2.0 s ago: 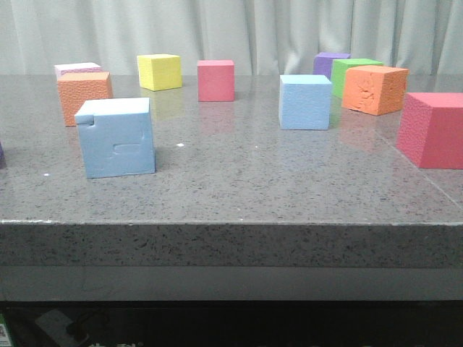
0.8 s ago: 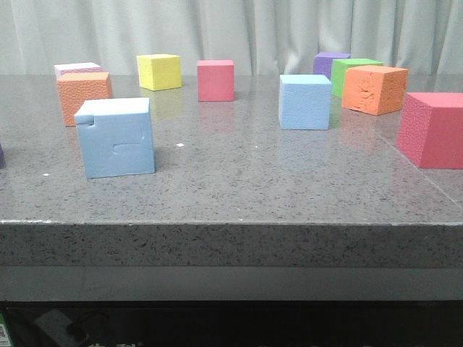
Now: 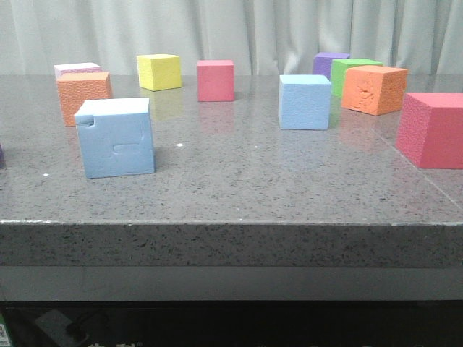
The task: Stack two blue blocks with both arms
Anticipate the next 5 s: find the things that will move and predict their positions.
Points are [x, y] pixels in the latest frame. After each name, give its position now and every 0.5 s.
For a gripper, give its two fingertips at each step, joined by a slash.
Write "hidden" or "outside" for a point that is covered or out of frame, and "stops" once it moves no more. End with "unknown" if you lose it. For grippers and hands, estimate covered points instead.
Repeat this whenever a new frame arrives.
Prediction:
light blue foam block: [305, 101] [305, 101] [305, 101] [305, 101] [305, 101] [305, 101] [305, 101] [305, 101] [306, 101] [311, 85] [253, 78]
right gripper: outside outside outside outside outside outside [278, 28]/[336, 38] [278, 65]/[334, 71] [279, 87]/[332, 88] [285, 73]/[332, 69] [224, 63]/[274, 55]

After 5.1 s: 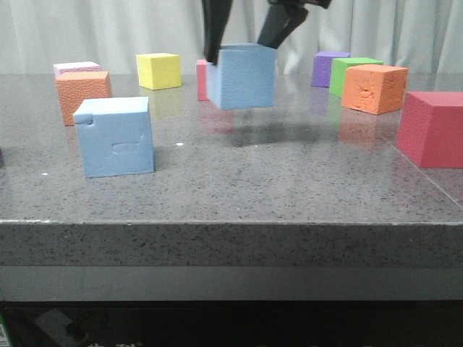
light blue foam block: [242, 77] [237, 108] [237, 114] [235, 121] stops
right gripper: [212, 62]/[263, 53] [206, 96]/[258, 83] [205, 100]/[259, 88] [203, 94]/[260, 91] [223, 55]/[253, 54] outside outside outside outside outside outside

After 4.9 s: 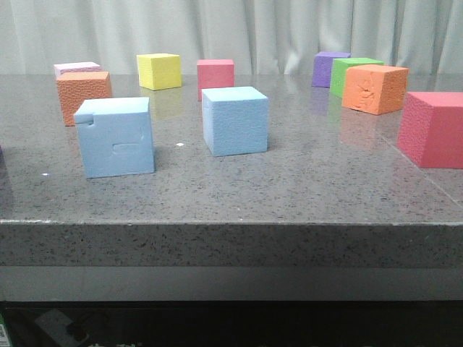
chipped light blue foam block: [115, 137] [115, 137] [116, 133] [118, 116] [121, 98] [154, 55] [205, 32] [227, 50] [230, 56] [229, 59] [229, 62]
left gripper: outside outside [71, 113]/[161, 104] [77, 99]/[161, 96] [82, 84]/[161, 88] [117, 42]/[191, 45] [170, 23]/[241, 22] [196, 43]/[263, 41] [200, 53]/[267, 48] [200, 59]/[271, 48] [201, 60]/[274, 46]

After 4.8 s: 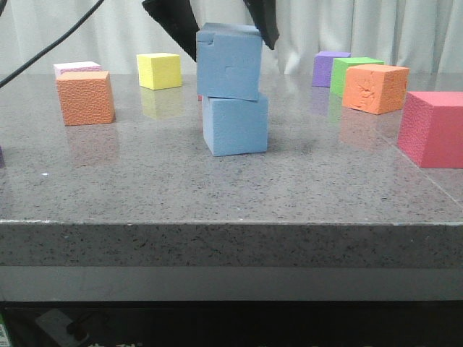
left gripper: [200, 61]/[273, 48] [201, 59]/[274, 45] [202, 52]/[276, 36] [204, 36]/[278, 20] [205, 20]/[280, 3] outside outside outside outside outside outside

